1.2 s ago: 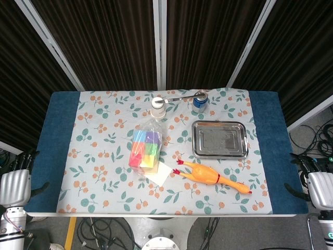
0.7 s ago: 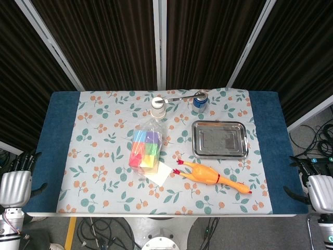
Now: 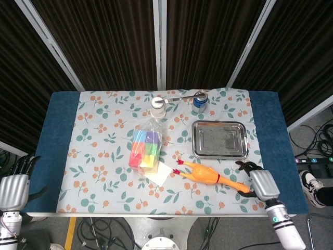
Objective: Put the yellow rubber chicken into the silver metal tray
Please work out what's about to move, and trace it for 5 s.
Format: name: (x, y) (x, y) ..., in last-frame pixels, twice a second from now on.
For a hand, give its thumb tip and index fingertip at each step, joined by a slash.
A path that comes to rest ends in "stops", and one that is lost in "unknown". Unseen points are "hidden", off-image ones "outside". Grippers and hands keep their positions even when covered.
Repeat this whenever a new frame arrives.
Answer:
yellow rubber chicken: (210, 176) (210, 176) (210, 176) (213, 169) (194, 163) (170, 158) (151, 152) (143, 148) (138, 146) (137, 146) (138, 143)
left robot hand: (46, 188)/(41, 156) (45, 190)/(40, 158) (44, 191)/(38, 159) (50, 181)/(43, 148) (77, 174)/(79, 136) (108, 169)/(123, 126) (122, 166)/(139, 130) (126, 164)/(141, 132) (130, 159)/(139, 135) (129, 154)/(133, 134) (128, 154)/(136, 129)
right robot hand: (238, 192)/(236, 162) (226, 190)/(223, 172) (222, 186)/(220, 174) (227, 177)/(223, 165) (209, 166)/(202, 155) (183, 156)/(173, 145) (164, 149)/(152, 138) (156, 145)/(146, 132) (151, 146)/(141, 131) (150, 147)/(138, 135) (151, 144)/(140, 132)

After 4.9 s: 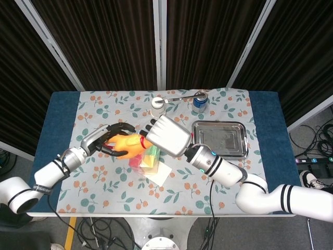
yellow rubber chicken: (137, 143) (138, 144) (135, 143) (137, 144) (140, 143) (169, 140) (210, 135) (224, 136) (216, 133) stops
left robot hand: (128, 152)/(135, 130) (129, 160)/(137, 126) (131, 157)/(136, 134) (129, 153)/(132, 131) (125, 153)/(132, 127) (109, 154)/(112, 118) (98, 157)/(97, 123) (96, 160)/(94, 127) (94, 160)/(91, 127) (92, 162)/(90, 129) (80, 161)/(77, 128)
right robot hand: (151, 145)/(140, 132) (150, 143)/(138, 129) (148, 144)/(136, 131) (154, 148)/(142, 134) (163, 149)/(149, 134) (190, 145)/(188, 135) (227, 145)/(229, 136) (239, 147)/(241, 139) (231, 143)/(233, 132) (231, 147)/(234, 118) (244, 152)/(248, 119)

